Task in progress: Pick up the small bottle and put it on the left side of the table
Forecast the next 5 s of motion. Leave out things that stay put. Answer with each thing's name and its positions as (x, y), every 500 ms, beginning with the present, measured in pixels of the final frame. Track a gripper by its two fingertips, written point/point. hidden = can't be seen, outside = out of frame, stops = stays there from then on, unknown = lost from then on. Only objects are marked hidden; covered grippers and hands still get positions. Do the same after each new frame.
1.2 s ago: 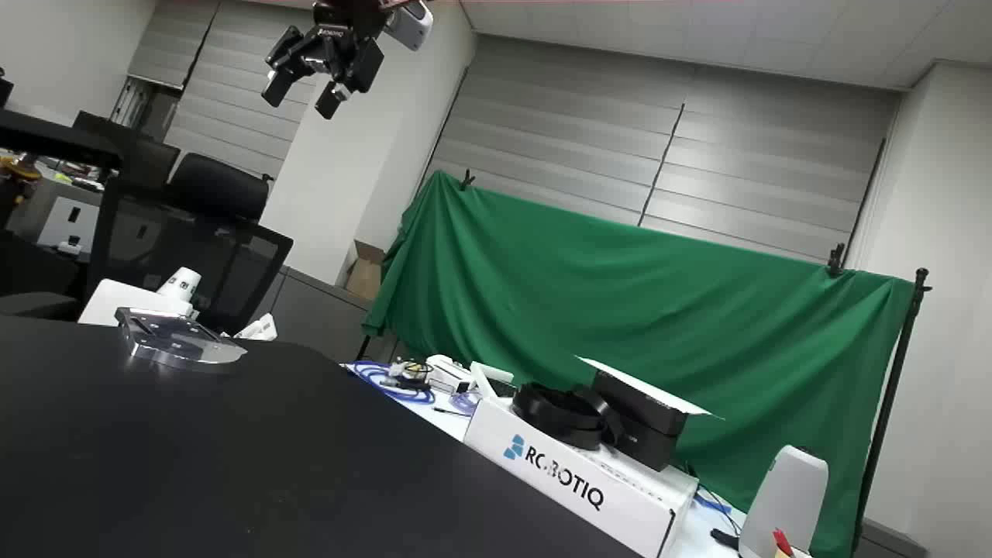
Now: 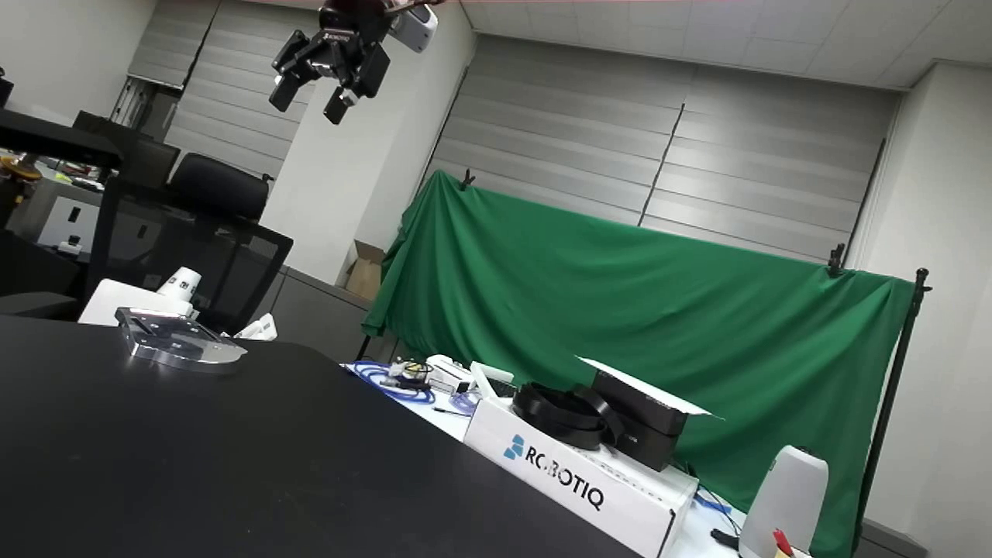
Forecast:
gripper: (330, 120)/(280, 108) (397, 177)/(341, 160) (491, 264)/(420, 253) (524, 349)/(448, 328) (565, 417)/(477, 381) (573, 436)/(483, 396) (558, 480)/(470, 432) outside/(468, 510) outside/(453, 530) outside/(446, 537) outside

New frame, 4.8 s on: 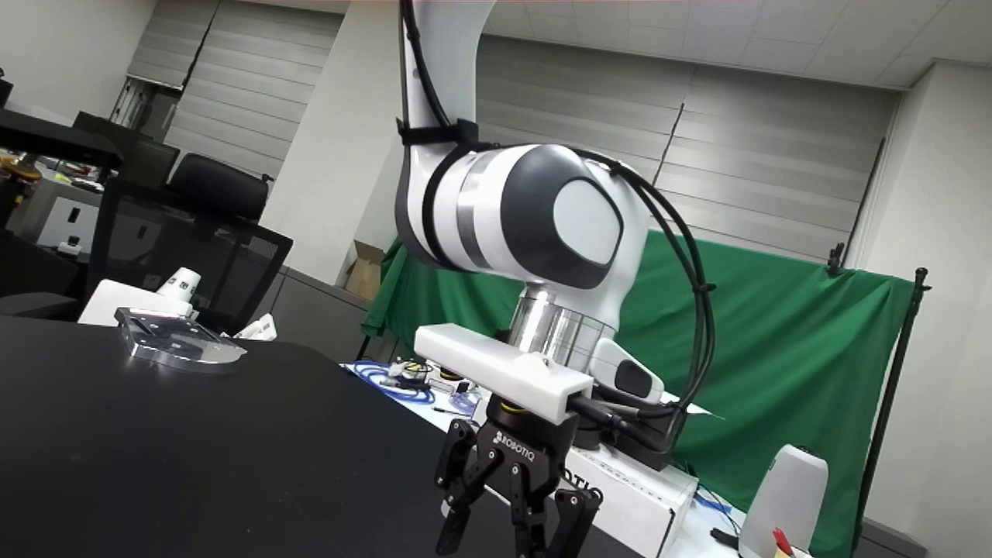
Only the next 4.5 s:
small white bottle: hidden (463, 556) (430, 500) (394, 438) (356, 391) (314, 389) (272, 386) (255, 392) stops
gripper: outside/(448, 554) outside (487, 513)/(459, 490) (432, 402)/(411, 388) (376, 365)/(357, 353) (326, 351)/(307, 339) (296, 362)/(274, 352) (281, 372)/(254, 360) (315, 347)/(270, 327) (343, 311)/(297, 294)

